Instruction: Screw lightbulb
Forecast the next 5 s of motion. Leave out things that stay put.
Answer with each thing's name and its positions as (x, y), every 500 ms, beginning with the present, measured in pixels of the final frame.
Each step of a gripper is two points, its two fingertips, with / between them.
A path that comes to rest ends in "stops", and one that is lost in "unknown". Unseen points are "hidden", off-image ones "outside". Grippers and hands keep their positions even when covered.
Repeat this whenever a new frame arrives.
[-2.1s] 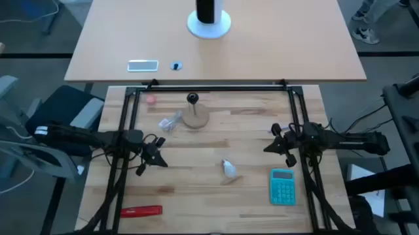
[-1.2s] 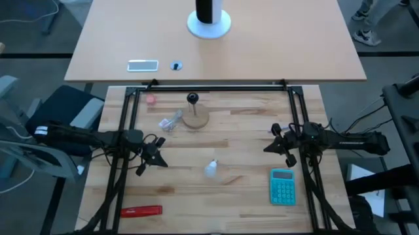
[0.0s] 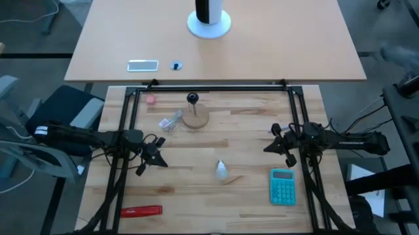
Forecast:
white light bulb: (221, 170) (224, 170) (216, 169) (209, 167) (214, 168) (224, 169) (219, 169) (210, 168) (211, 168) (217, 169) (220, 170)
robot's left gripper: (167, 167)/(167, 167) (167, 167)/(167, 167) (167, 167)/(167, 167) (167, 167)/(167, 167) (167, 167)/(167, 167) (171, 157)/(171, 157) (166, 147)/(166, 147) (183, 152)/(183, 152) (201, 157)/(201, 157) (209, 158)/(209, 158) (223, 158)/(223, 158)
robot's right gripper: (263, 151)/(263, 151) (263, 151)/(263, 151) (263, 151)/(263, 151) (263, 151)/(263, 151) (263, 151)/(263, 151) (263, 151)/(263, 151) (264, 150)/(264, 150) (267, 146)/(267, 146) (265, 141)/(265, 141) (261, 131)/(261, 131) (253, 136)/(253, 136)

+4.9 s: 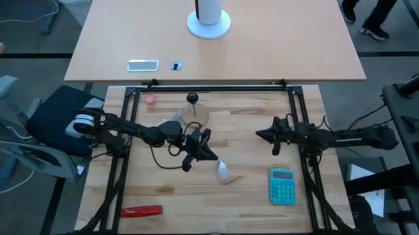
white light bulb: (223, 170) (211, 168) (212, 168) (223, 170) (222, 171) (221, 171) (221, 170) (222, 169) (224, 166) (226, 164) (227, 162)
robot's left gripper: (219, 158)/(219, 158) (227, 164)/(227, 164) (211, 162)/(211, 162) (207, 169)/(207, 169) (216, 164)/(216, 164) (215, 164)/(215, 165) (216, 169)/(216, 169) (217, 167)/(216, 171) (220, 158)/(220, 168) (222, 159)/(222, 167) (222, 161)/(222, 165)
robot's right gripper: (254, 134)/(254, 134) (243, 142)/(243, 142) (229, 147)/(229, 147) (234, 155)/(234, 155) (226, 161)/(226, 161) (218, 164)/(218, 164) (217, 163)/(217, 163) (217, 163)/(217, 163) (222, 155)/(222, 155) stops

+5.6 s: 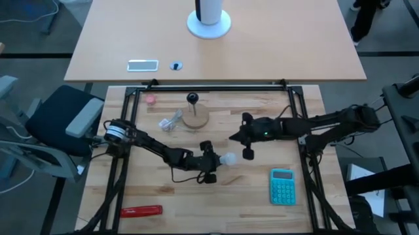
white light bulb: (228, 159) (216, 144) (204, 128) (192, 113) (191, 93) (189, 83) (187, 87) (188, 90) (189, 90) (193, 87) (196, 83)
robot's left gripper: (222, 157)/(223, 161) (220, 148)/(221, 152) (202, 133)/(204, 138) (191, 107)/(194, 112) (187, 82)/(189, 86) (193, 86)/(193, 90) (190, 88)/(191, 92) (192, 91)/(192, 96) (194, 92)/(195, 97) (202, 91)/(202, 95) (202, 93)/(203, 99)
robot's right gripper: (229, 138)/(229, 138) (234, 127)/(234, 127) (227, 124)/(227, 124) (223, 94)/(223, 94) (224, 80)/(224, 80) (212, 78)/(212, 78) (204, 84)/(203, 82) (197, 94)/(195, 85) (194, 97)/(192, 85) stops

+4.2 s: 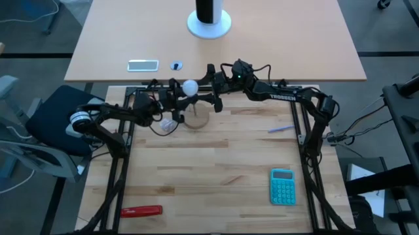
white light bulb: (191, 89) (194, 85) (198, 82) (200, 79) (197, 83) (195, 85) (193, 87) stops
robot's left gripper: (195, 91)/(196, 95) (202, 92)/(203, 96) (202, 93)/(203, 101) (191, 90)/(192, 97) (178, 90)/(179, 91) (180, 86)/(180, 86) (188, 79)/(188, 79) (190, 81)/(190, 81) stops
robot's right gripper: (194, 97)/(192, 86) (194, 97)/(192, 87) (193, 93)/(192, 87) (196, 84)/(196, 78) (191, 89)/(190, 84) (189, 90)/(188, 86) (187, 95)/(186, 90) (187, 95)/(186, 90) (187, 97)/(186, 89) (187, 99)/(187, 90) (191, 100)/(190, 90)

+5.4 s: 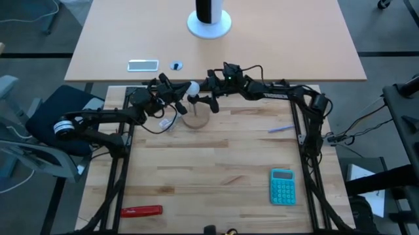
robot's left gripper: (191, 82)/(191, 82) (187, 82)/(187, 82) (186, 91)/(186, 91) stops
robot's right gripper: (194, 99)/(193, 90) (200, 98)/(200, 90) (202, 89)/(202, 84) (199, 88)/(199, 87) (198, 91)/(198, 91) (200, 86)/(200, 85) (198, 92)/(198, 92) (199, 85)/(199, 85) (198, 93)/(198, 93) (200, 86)/(200, 86) (198, 89)/(198, 89)

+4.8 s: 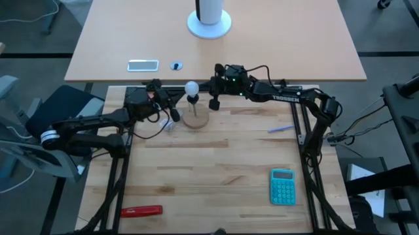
robot's right gripper: (198, 86)/(198, 86) (198, 92)/(198, 92) (198, 87)/(198, 87) (198, 94)/(198, 94) (199, 86)/(199, 86) (197, 95)/(197, 95) (199, 86)/(199, 85) (197, 90)/(197, 90) (198, 88)/(198, 88) (199, 87)/(199, 86) (201, 85)/(201, 85)

